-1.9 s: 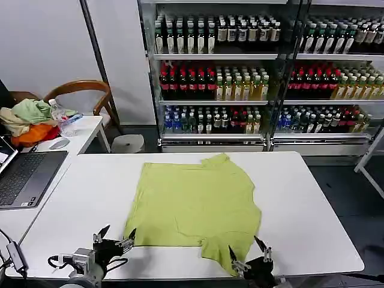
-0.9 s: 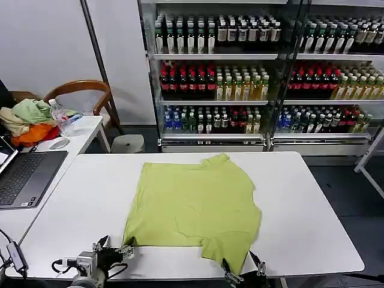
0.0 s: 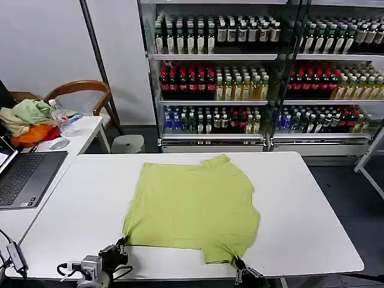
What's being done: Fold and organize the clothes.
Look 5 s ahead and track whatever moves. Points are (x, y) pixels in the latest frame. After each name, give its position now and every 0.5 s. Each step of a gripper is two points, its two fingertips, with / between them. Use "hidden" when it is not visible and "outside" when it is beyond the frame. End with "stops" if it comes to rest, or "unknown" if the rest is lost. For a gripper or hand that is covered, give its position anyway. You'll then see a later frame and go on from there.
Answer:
light green T-shirt: (194, 207) (193, 210) (193, 204) (194, 198) (194, 194) (194, 193) (194, 193) (194, 193) (194, 193) (194, 194) (196, 203)
robot's left gripper: (127, 237)/(128, 238) (125, 238)/(126, 238) (123, 226)/(124, 226) (129, 210)/(130, 210) (135, 196)/(136, 196) (127, 195)/(145, 197) (120, 193)/(139, 195) (121, 206)/(141, 208) (131, 209)/(131, 209) (134, 211)/(135, 211) (133, 218)/(134, 218)
robot's right gripper: (236, 258)/(236, 258) (238, 259)/(238, 259) (242, 236)/(242, 236) (237, 210)/(237, 210) (233, 200)/(233, 200) (223, 198)/(241, 192) (231, 198)/(249, 193) (242, 214)/(250, 212) (249, 219)/(249, 219) (250, 223)/(250, 223) (255, 237)/(255, 237)

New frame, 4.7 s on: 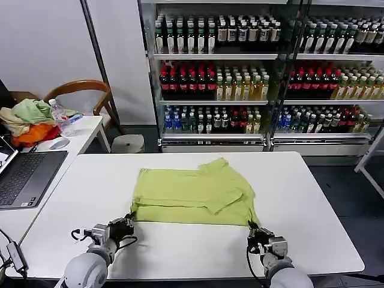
light green T-shirt: (194, 195) (197, 208) (196, 216) (195, 225) stops
robot's left gripper: (134, 212)/(135, 213) (131, 223)/(132, 224) (125, 239)/(126, 239) (112, 246)/(133, 252) (113, 224)/(136, 230) (118, 204)/(139, 209) (125, 195)/(143, 198) (125, 192)/(142, 194) (134, 193)/(135, 194) stops
robot's right gripper: (251, 227)/(251, 227) (258, 243)/(258, 243) (263, 251)/(263, 251) (255, 257)/(277, 251) (258, 230)/(281, 225) (240, 193)/(260, 190) (221, 181)/(239, 178) (215, 181)/(232, 178) (219, 180)/(219, 180) (219, 181)/(219, 181) (224, 178)/(224, 178)

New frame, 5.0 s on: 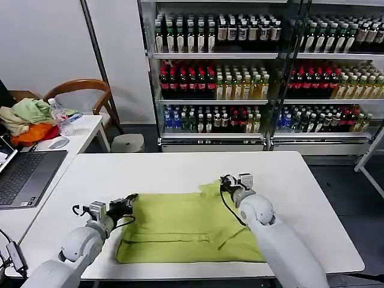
light green T-shirt: (194, 226) (194, 228) (193, 232) (193, 236) (194, 238) (194, 238) (194, 238) (194, 238) (194, 238) (194, 238) (158, 233)
robot's left gripper: (136, 193)/(137, 193) (136, 198)/(137, 199) (136, 208)/(137, 208) (133, 216)/(134, 217) (132, 220)/(133, 220) (123, 222)/(142, 227) (119, 217)/(139, 220) (116, 230)/(138, 227) (130, 234)/(131, 234) (133, 232)/(134, 232) (93, 219)/(94, 219)
robot's right gripper: (224, 178)/(224, 178) (232, 187)/(232, 187) (236, 198)/(236, 198) (239, 208)/(239, 208) (241, 215)/(241, 215) (230, 225)/(251, 220) (235, 223)/(256, 217) (248, 216)/(270, 212) (250, 215)/(273, 211) (254, 214)/(277, 210) (257, 212)/(280, 208)

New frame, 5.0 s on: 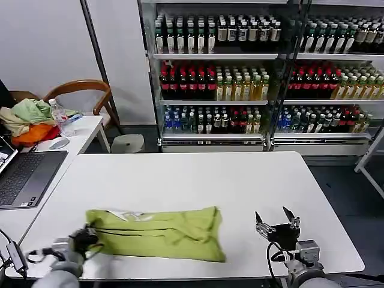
light green T-shirt: (158, 233) (128, 229) (151, 229) (153, 230) (154, 231) (154, 231) (154, 231) (154, 231) (153, 230) (143, 228) (98, 220)
robot's left gripper: (93, 219)/(94, 219) (75, 206)/(76, 206) (138, 207)/(139, 207) (155, 205)/(172, 210) (163, 204)/(184, 211) (127, 197)/(149, 200) (113, 217)/(134, 216) (124, 223)/(125, 223) (129, 225)/(130, 225) (121, 214)/(122, 214) (69, 202)/(70, 202)
robot's right gripper: (257, 212)/(280, 208) (258, 212)/(281, 208) (266, 215)/(290, 211) (268, 216)/(292, 213) (266, 215)/(290, 211) (264, 213)/(287, 209) (264, 212)/(288, 208) (263, 213)/(286, 209) (262, 213)/(286, 209) (263, 211)/(287, 207) (256, 206)/(279, 202)

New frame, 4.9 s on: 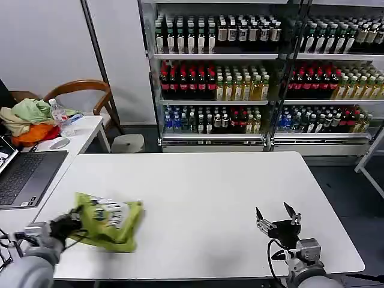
light green T-shirt: (107, 222) (62, 213) (89, 217) (127, 218) (162, 217) (177, 219) (181, 220) (179, 220) (179, 220) (178, 220) (187, 213)
robot's left gripper: (81, 205)/(82, 205) (41, 190)/(43, 190) (94, 200)/(95, 201) (164, 214)/(165, 215) (177, 200)/(198, 209) (182, 184)/(203, 190) (121, 171)/(143, 175) (97, 175)/(120, 179) (93, 179)/(116, 183) stops
robot's right gripper: (257, 208)/(281, 204) (254, 203)/(277, 199) (255, 207)/(279, 203) (258, 209)/(282, 204) (264, 202)/(287, 197) (262, 197)/(286, 193) (239, 202)/(260, 199) (203, 217)/(221, 214) (205, 221)/(205, 221) (202, 222)/(202, 222) (213, 212)/(213, 212)

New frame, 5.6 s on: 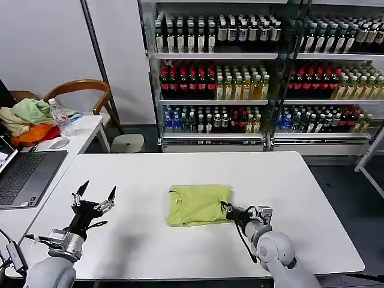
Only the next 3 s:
robot's left gripper: (91, 181)/(114, 185) (92, 181)/(115, 185) (92, 181)/(115, 185) (94, 181)/(116, 185) (94, 177)/(117, 181) (99, 168)/(122, 173) (107, 160)/(128, 166)
robot's right gripper: (222, 203)/(222, 203) (224, 199)/(224, 199) (217, 195)/(233, 195) (227, 195)/(243, 194) (240, 177)/(259, 175) (249, 158)/(269, 155) (262, 151)/(283, 148)

